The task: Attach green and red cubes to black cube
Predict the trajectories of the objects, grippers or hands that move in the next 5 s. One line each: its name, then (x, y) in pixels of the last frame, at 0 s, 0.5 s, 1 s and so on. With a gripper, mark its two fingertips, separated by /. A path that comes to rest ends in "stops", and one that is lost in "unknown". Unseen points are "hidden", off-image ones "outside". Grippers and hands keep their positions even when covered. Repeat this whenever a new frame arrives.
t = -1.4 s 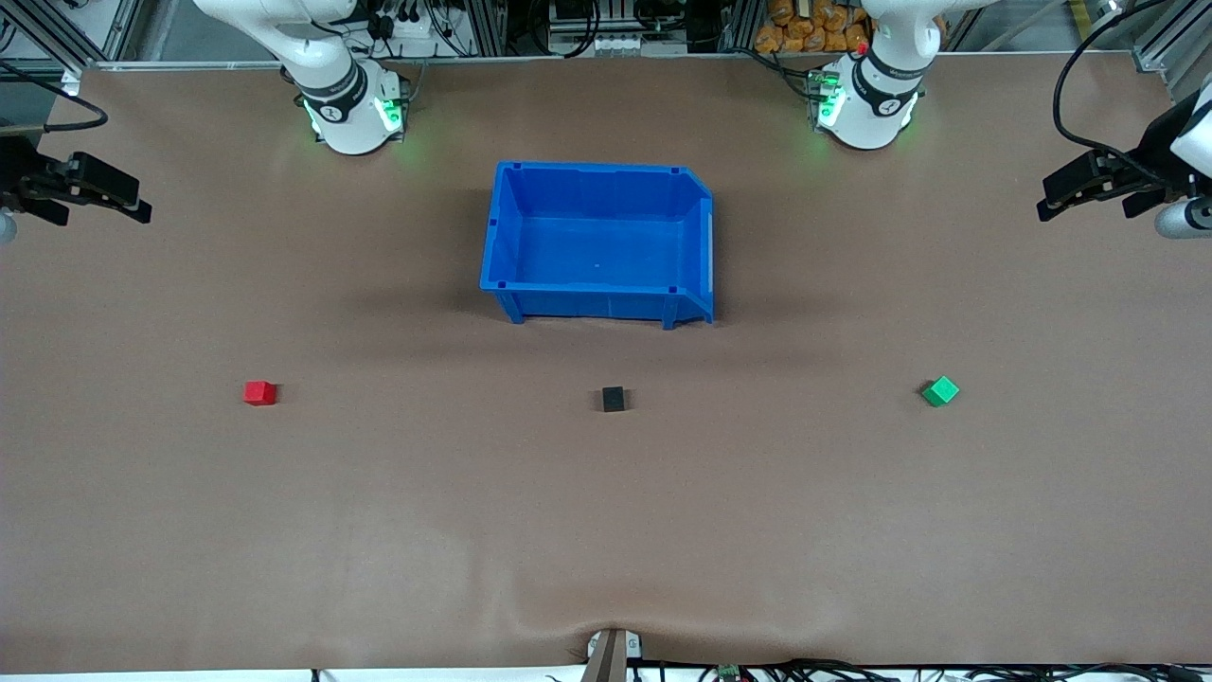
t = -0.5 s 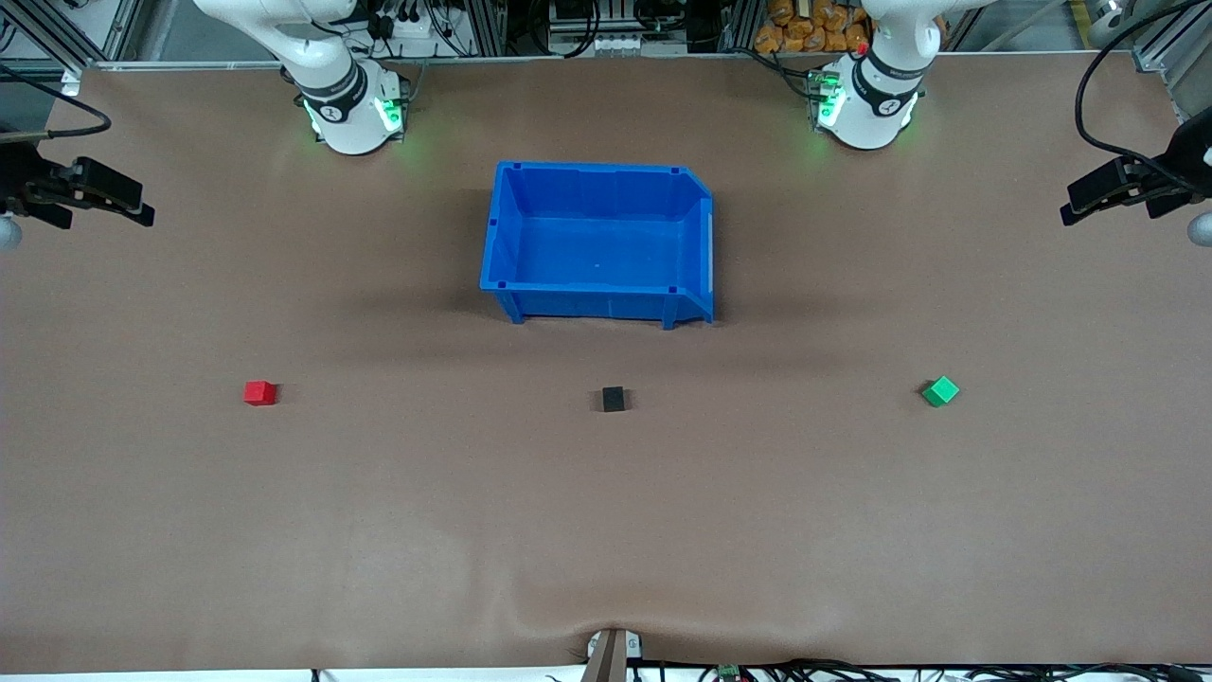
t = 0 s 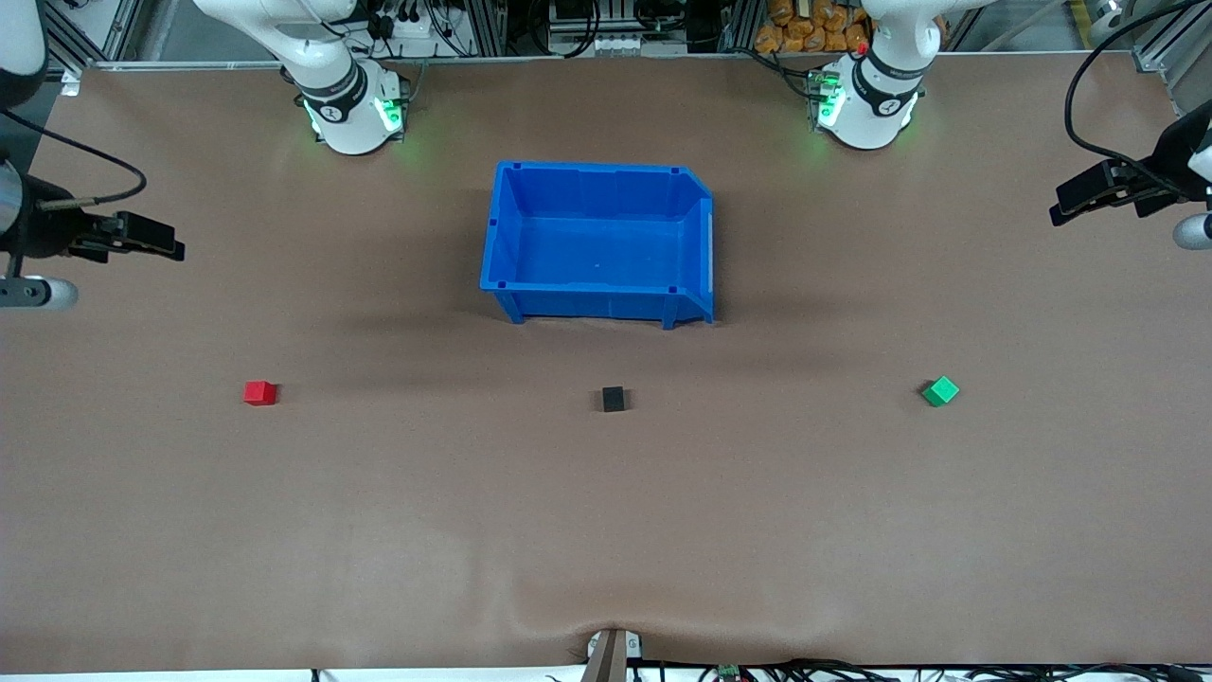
red cube: (259, 392) (259, 392) (259, 392) (259, 392) (259, 392) (259, 392) (259, 392) (259, 392) (259, 393) (253, 398) (237, 410)
robot's left gripper: (1065, 218)/(1148, 209) (1042, 219)/(1125, 213) (1047, 213)/(1131, 207) (1043, 212)/(1126, 206) (1025, 237)/(1104, 231) (1007, 264)/(1079, 258) (977, 302)/(1040, 294) (956, 333)/(1012, 325) (956, 375)/(996, 350) (954, 397)/(986, 364) (957, 407)/(988, 373)
robot's right gripper: (110, 255)/(180, 252) (133, 286)/(200, 284) (199, 349)/(258, 347) (217, 356)/(270, 356) (232, 373)/(282, 372) (227, 380)/(276, 375) (233, 386)/(281, 380) (236, 389)/(284, 384) (245, 391)/(279, 387) (249, 395)/(268, 391) (229, 407)/(249, 397)

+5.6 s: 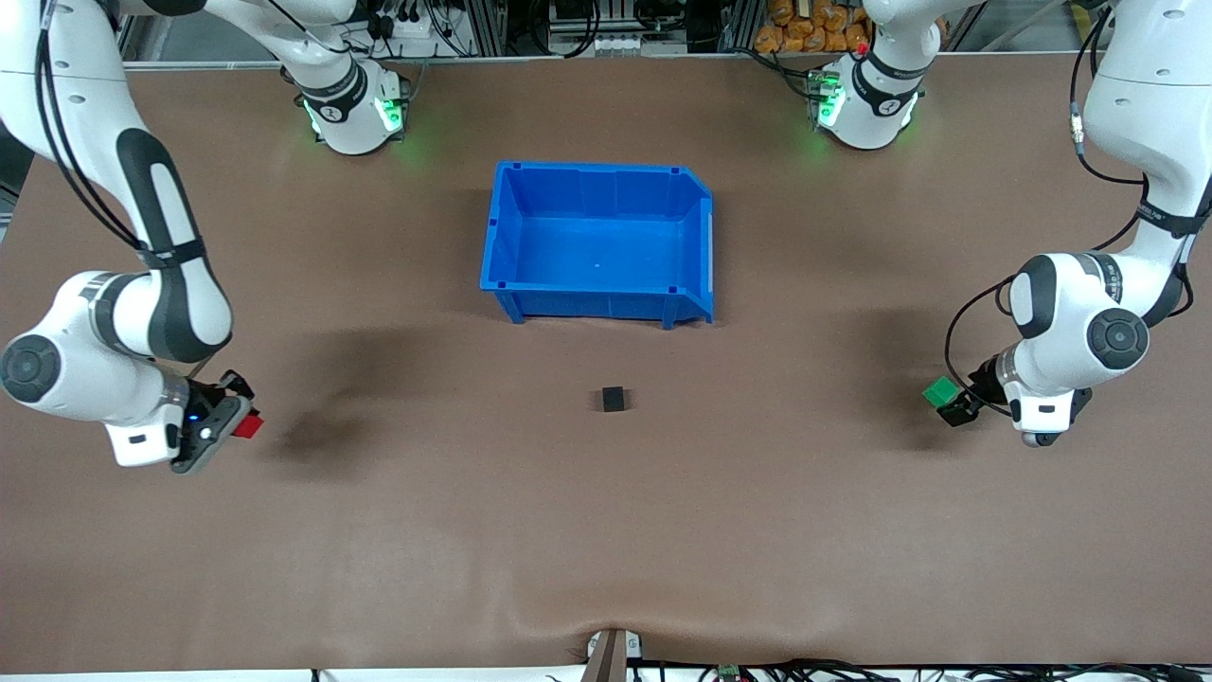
red cube: (246, 424) (317, 426) (405, 413) (498, 400) (553, 398) hidden hidden hidden hidden (589, 398) (590, 398)
green cube: (939, 390) (939, 390) (938, 391) (937, 392) (924, 396) (864, 398) (814, 402) (765, 407) (716, 411) (687, 404) (663, 401)
robot's left gripper: (955, 413)/(984, 380) (954, 410)/(976, 386) (949, 408)/(966, 388) (947, 405)/(960, 390) (933, 408)/(944, 392) (875, 412)/(882, 393) (795, 418)/(799, 396) (744, 427)/(745, 405) (727, 422)/(727, 400) (711, 416)/(711, 394) (664, 411)/(666, 390)
robot's right gripper: (235, 430)/(251, 412) (309, 435)/(320, 413) (404, 430)/(408, 408) (483, 420)/(484, 398) (534, 412)/(535, 391) (560, 403)/(562, 383) (576, 403)/(579, 383) (585, 405)/(588, 385) (585, 415)/(590, 377) (550, 439)/(562, 390) (442, 461)/(468, 408)

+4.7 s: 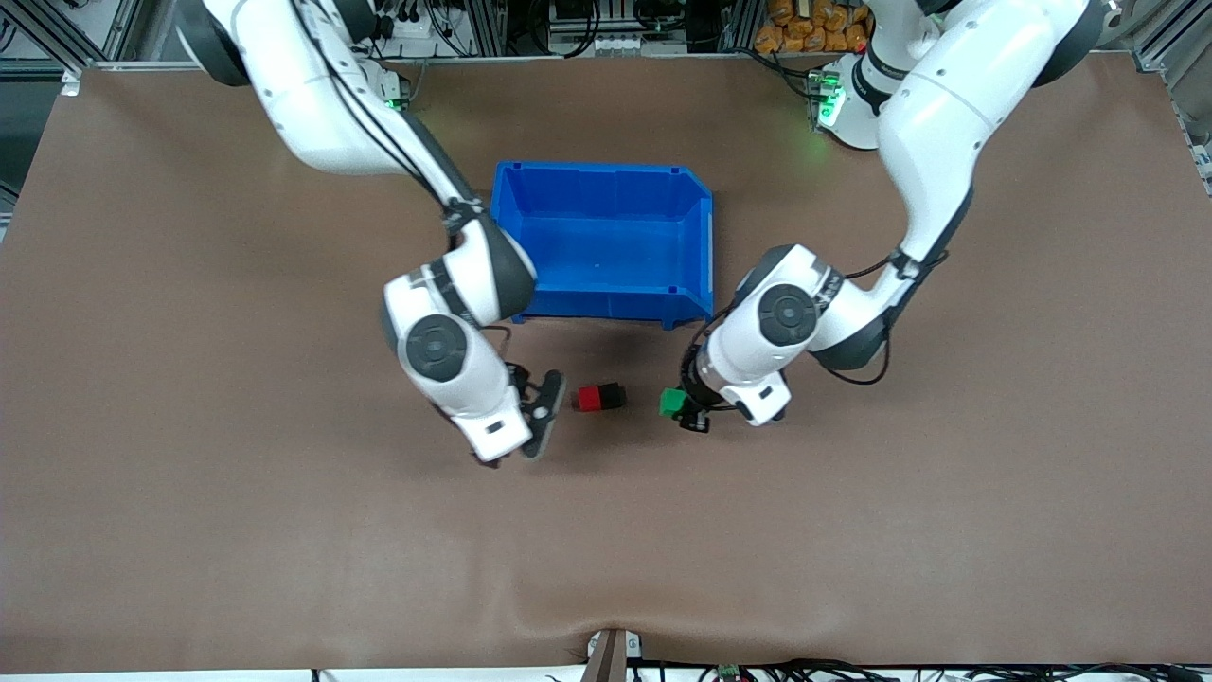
green cube: (674, 402) (655, 400) (641, 399) (634, 397) stops
robot's left gripper: (685, 413)/(686, 391) (663, 413)/(662, 392) (651, 405)/(648, 384) (648, 404)/(646, 384) (641, 406)/(638, 385) (641, 409)/(639, 388) (640, 418)/(639, 383) (662, 441)/(665, 389) (730, 391)/(754, 335) (828, 327)/(869, 273) (939, 260)/(997, 217)
robot's right gripper: (506, 451)/(524, 399) (387, 471)/(420, 417) (249, 440)/(297, 391) (175, 368)/(228, 333) (134, 343)/(190, 319) (136, 312)/(201, 311) (100, 257)/(170, 259) (84, 241)/(152, 247) (62, 234)/(133, 240) (45, 221)/(117, 228) (47, 220)/(122, 227)

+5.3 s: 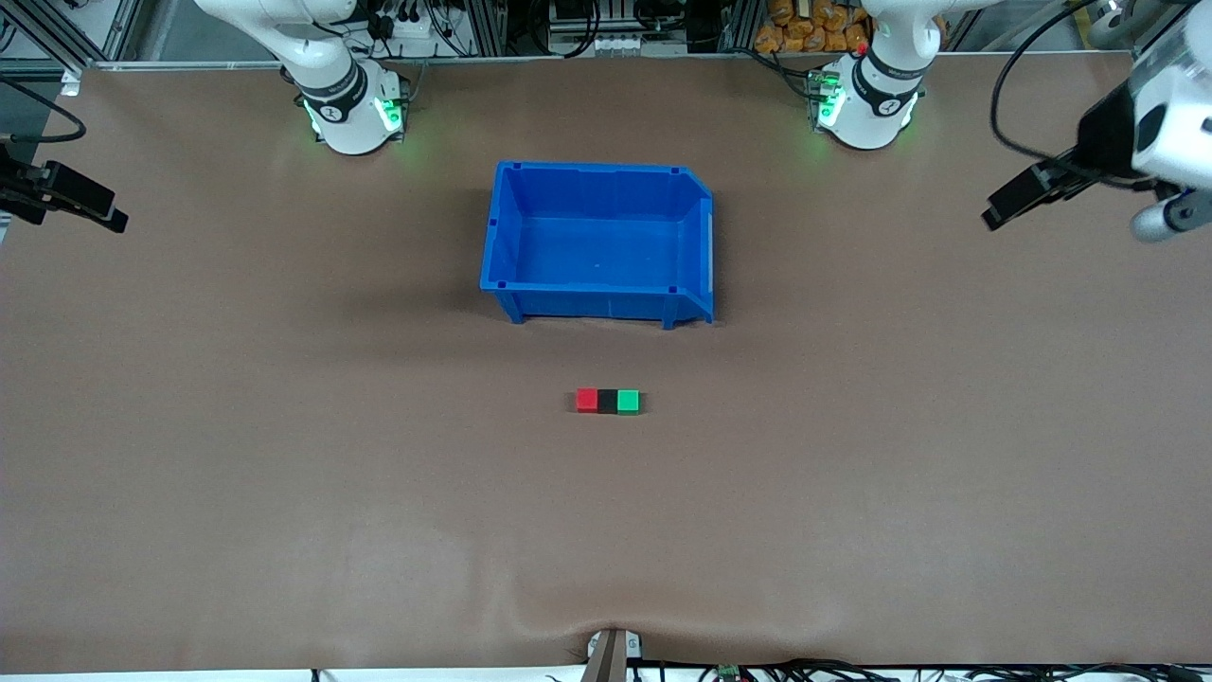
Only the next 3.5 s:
robot's left gripper: (996, 223)/(1066, 192) (1067, 190)/(1149, 175) (1069, 180)/(1154, 171) (1073, 186)/(1157, 178) (1057, 215)/(1143, 210) stops

